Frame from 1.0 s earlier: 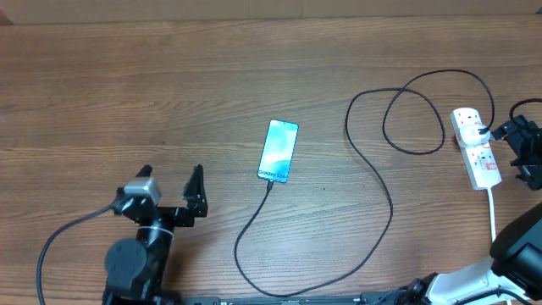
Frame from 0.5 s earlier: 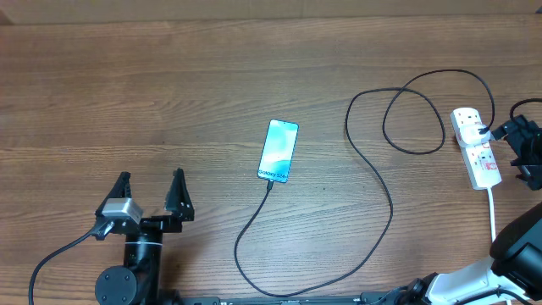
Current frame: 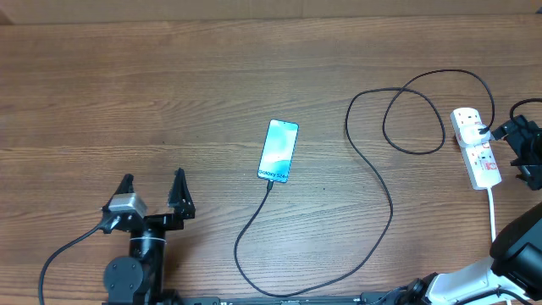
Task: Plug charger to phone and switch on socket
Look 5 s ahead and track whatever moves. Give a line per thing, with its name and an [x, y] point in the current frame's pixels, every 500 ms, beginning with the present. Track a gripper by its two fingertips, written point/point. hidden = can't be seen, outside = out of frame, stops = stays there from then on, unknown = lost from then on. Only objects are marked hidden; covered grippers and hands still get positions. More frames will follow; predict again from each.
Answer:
robot's left gripper: [133, 175]/[178, 170] [144, 181]/[186, 176] stops
robot's right gripper: [493, 140]/[520, 175] [493, 140]/[520, 175] [493, 140]/[520, 175] [493, 140]/[520, 175] [493, 140]/[520, 175] [493, 140]/[520, 175] [493, 140]/[520, 175] [493, 140]/[520, 175] [493, 140]/[520, 175] [500, 135]/[527, 171] [499, 100]/[537, 135]

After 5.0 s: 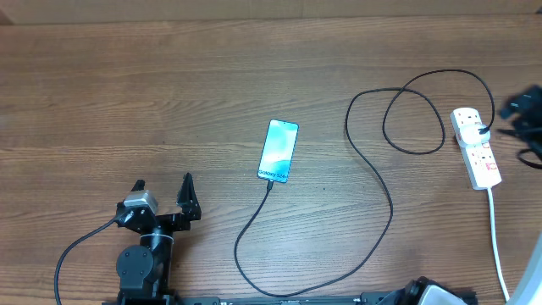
robot's right gripper: [499, 100]/[537, 135] [385, 100]/[432, 110] [358, 111]/[398, 115] [351, 154]/[387, 154] [358, 177]/[394, 176] [363, 181]/[401, 180] [374, 174]/[413, 169] stops

